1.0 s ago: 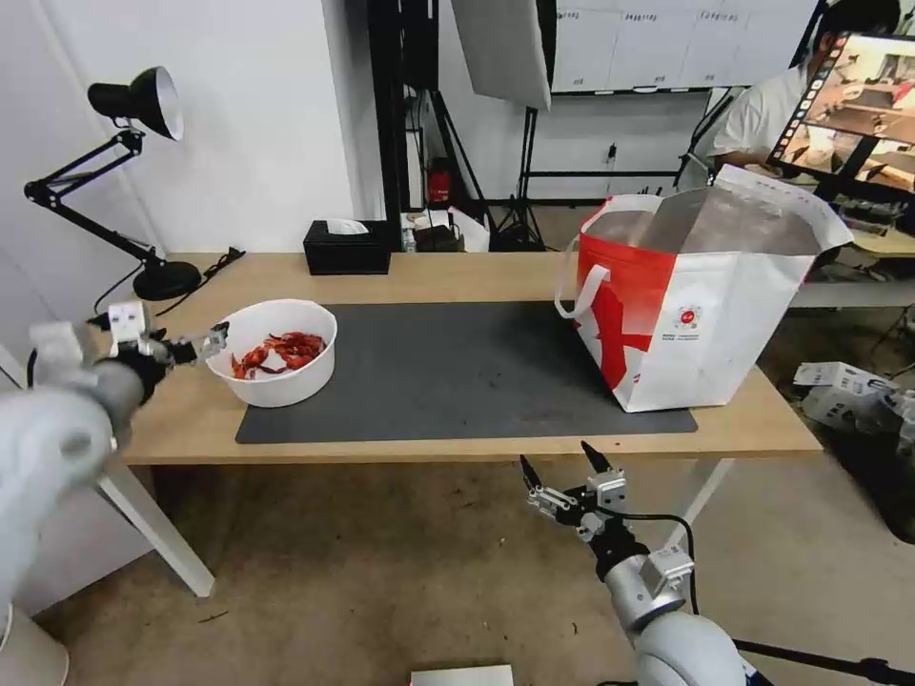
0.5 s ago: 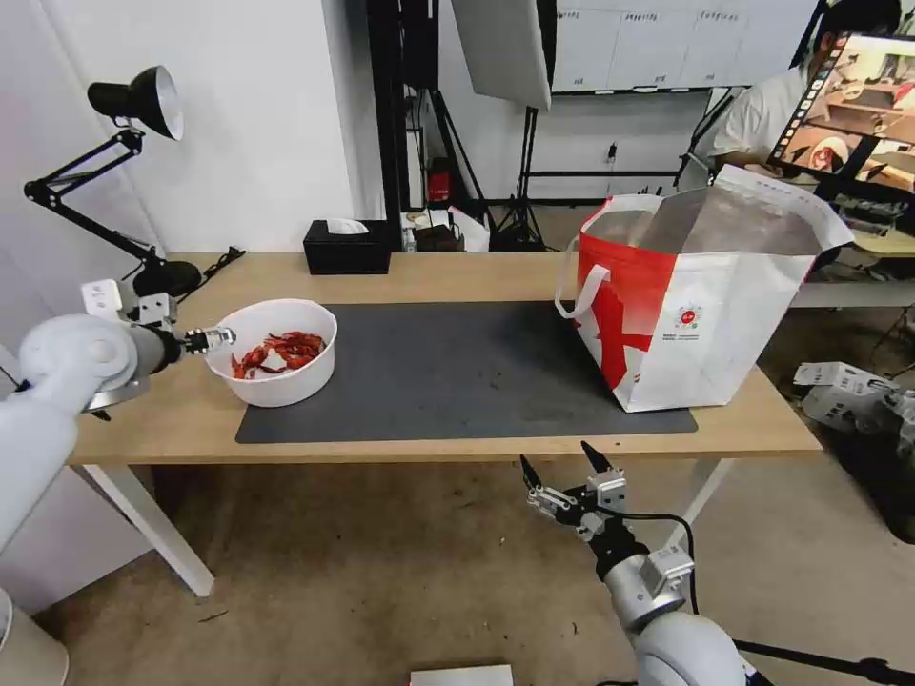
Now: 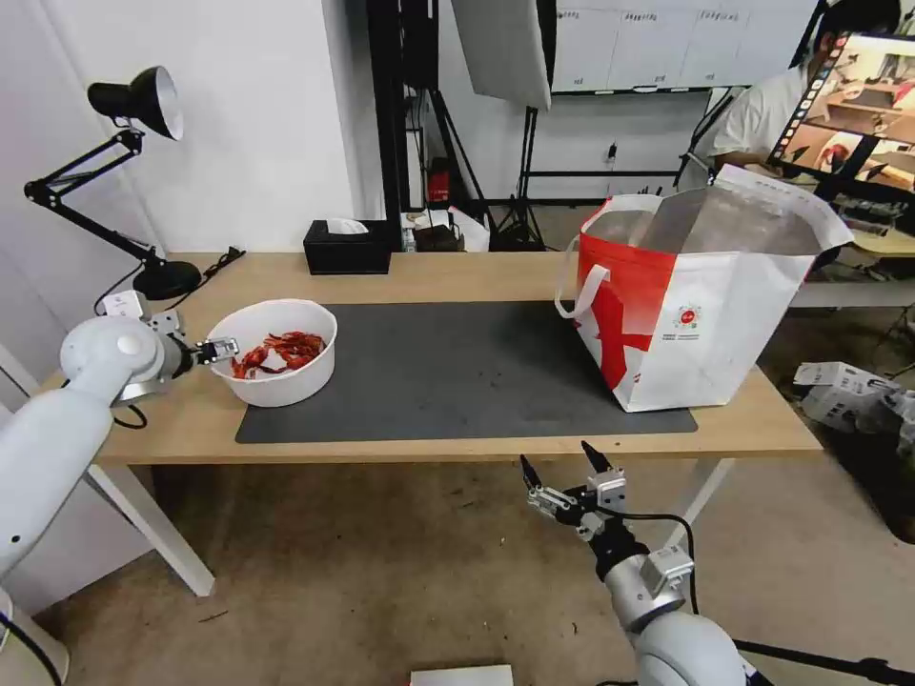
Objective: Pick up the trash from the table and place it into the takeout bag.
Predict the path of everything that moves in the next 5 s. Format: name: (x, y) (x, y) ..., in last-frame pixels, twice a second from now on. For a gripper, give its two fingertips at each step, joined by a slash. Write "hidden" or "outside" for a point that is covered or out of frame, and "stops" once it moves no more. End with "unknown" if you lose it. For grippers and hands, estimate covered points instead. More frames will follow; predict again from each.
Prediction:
white bowl of crayfish shells: (272, 352) (273, 352) (275, 326) (323, 256) (438, 179) (572, 146) (669, 177) (686, 205) hidden hidden hidden
robot's left gripper: (182, 368)/(236, 348) (207, 364)/(230, 354) (226, 345)/(226, 345) (223, 257)/(223, 257) (343, 189)/(344, 189) (534, 108)/(534, 108) (577, 163)/(577, 163) (633, 164)/(633, 164) (649, 180)/(676, 187) (615, 180)/(681, 193) (540, 214)/(604, 227)

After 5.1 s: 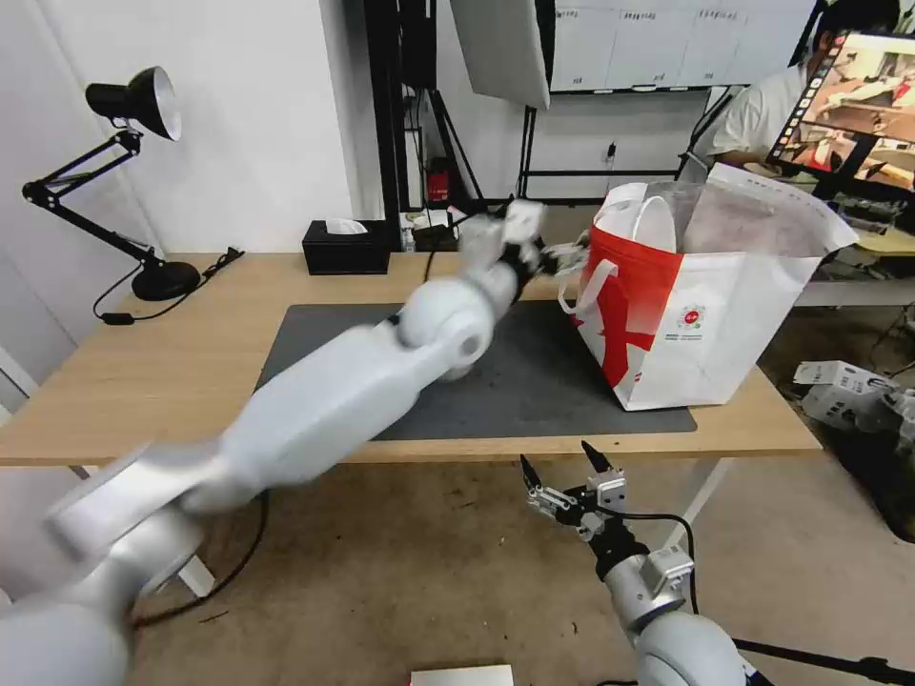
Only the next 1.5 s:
robot's left gripper: (517, 234)/(579, 246) (340, 327)/(401, 338) (241, 435)/(308, 433) (228, 465)/(297, 458)

